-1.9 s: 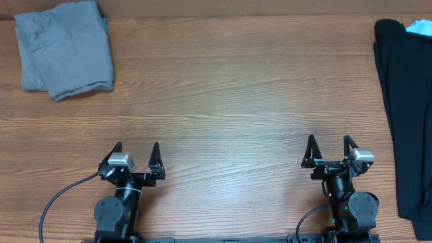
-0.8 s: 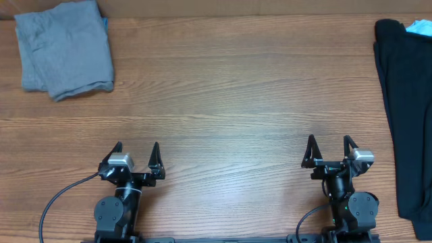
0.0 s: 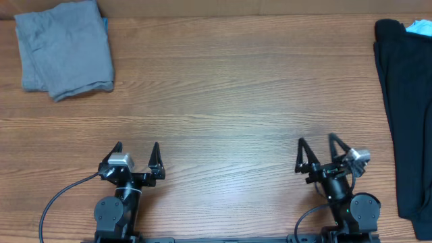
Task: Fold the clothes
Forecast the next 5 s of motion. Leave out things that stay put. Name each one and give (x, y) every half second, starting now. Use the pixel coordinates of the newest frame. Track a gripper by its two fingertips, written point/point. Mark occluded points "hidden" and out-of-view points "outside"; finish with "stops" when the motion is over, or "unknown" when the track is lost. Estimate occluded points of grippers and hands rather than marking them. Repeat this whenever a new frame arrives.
robot's right gripper: (299, 140)/(327, 135) (298, 142)/(319, 134) (328, 127)/(356, 118) (349, 33)/(389, 46) (391, 38)/(425, 55) outside outside outside outside outside outside

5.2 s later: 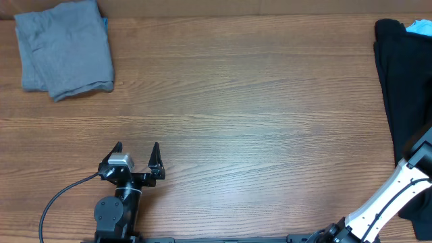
black T-shirt: (413, 111) (413, 111) (413, 111) (413, 110) (413, 105) (329, 88) (244, 72) stops
robot's left gripper: (121, 144)/(155, 143) (121, 144)/(155, 143) (121, 144)/(155, 143) (121, 144)/(155, 143) (121, 144)/(155, 143) (121, 144)/(155, 143) (121, 144)/(155, 143) (121, 144)/(155, 143) (119, 144)/(153, 142) (114, 133)/(151, 136) (133, 105)/(169, 114)
robot's right gripper: outside outside outside outside outside (321, 13)/(321, 13) (169, 52)/(179, 50) (235, 32)/(269, 35) (323, 37)/(354, 51) stops

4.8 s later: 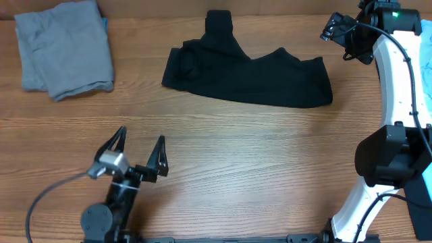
robot's left gripper: (124, 127)/(160, 134) (160, 71)/(190, 81) (156, 58)/(187, 55) (159, 60)/(188, 52) (168, 68)/(196, 62) (170, 70)/(191, 65) (170, 68)/(188, 63) (170, 69)/(189, 64) (172, 75)/(188, 71) (174, 74)/(186, 71) (180, 74)/(180, 73)

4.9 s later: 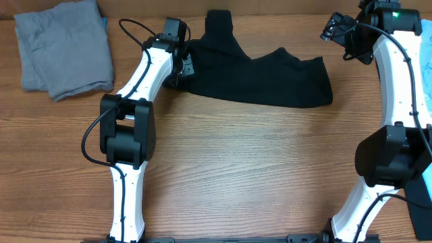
black T-shirt: (244, 72) (244, 72) (244, 72) (244, 72) (244, 72) (244, 72) (244, 73) (244, 67) (240, 74) (235, 85) (232, 92)
robot's left gripper: (179, 74)/(181, 73) (180, 74)/(180, 74) (180, 76)/(180, 75) (179, 76)/(180, 76) (179, 76)/(180, 76) (179, 76)/(180, 76) (178, 77)/(179, 77) (170, 55)/(171, 55) (151, 46)/(151, 46) (148, 32)/(148, 32) (130, 58)/(150, 53)
robot's right gripper: (324, 36)/(353, 52) (322, 30)/(350, 46) (311, 8)/(338, 23) (270, 34)/(298, 41) (271, 54)/(295, 57) (283, 54)/(290, 55) (292, 60)/(292, 60) (315, 38)/(315, 38) (344, 44)/(344, 44) (347, 48)/(347, 48) (335, 49)/(335, 49)

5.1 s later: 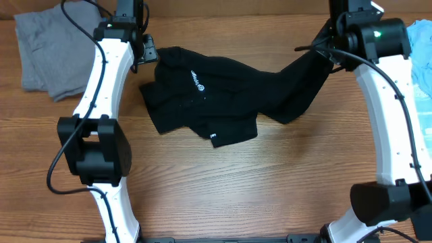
black T-shirt: (232, 92) (233, 92) (235, 91) (235, 91) (235, 91) (235, 93) (236, 95) (238, 93) (229, 102) (220, 116) (233, 127)
robot's left gripper: (129, 60)/(148, 55) (174, 75)/(201, 74) (204, 124)/(223, 126) (204, 144)/(221, 143) (206, 140)/(220, 138) (213, 145)/(213, 145) (207, 142)/(208, 142) (198, 132)/(198, 132) (176, 119)/(176, 119) (107, 104)/(107, 104) (104, 85)/(105, 85)
robot's right gripper: (333, 49)/(333, 49) (343, 44)/(344, 45) (349, 46)/(349, 46) (349, 46)/(349, 46) (349, 46)/(350, 46) (349, 46)/(350, 46) (348, 47)/(350, 48) (349, 51)/(349, 51) (349, 64)/(349, 64) (395, 65)/(395, 65) (405, 60)/(405, 60)

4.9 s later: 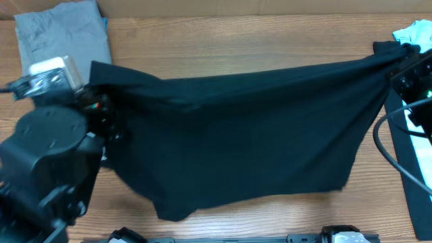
black T-shirt: (233, 132) (233, 108) (230, 88) (216, 82) (216, 82) (216, 82) (216, 82) (216, 82) (217, 85) (219, 91) (221, 98)
robot's left gripper: (102, 86)/(102, 86) (80, 89)/(80, 89) (122, 4)/(123, 4) (123, 35)/(153, 24) (127, 57)/(161, 49) (150, 103)/(184, 101) (161, 127)/(188, 125) (157, 135)/(181, 132) (158, 137)/(181, 134) (167, 143)/(167, 143) (162, 154)/(162, 154)
robot's right gripper: (405, 59)/(405, 59) (416, 67)/(417, 67) (364, 9)/(364, 9) (318, 17)/(341, 41) (316, 50)/(343, 69) (311, 66)/(341, 82) (306, 78)/(335, 93) (298, 102)/(323, 117) (294, 122)/(316, 137) (304, 133)/(304, 133) (317, 142)/(317, 142)

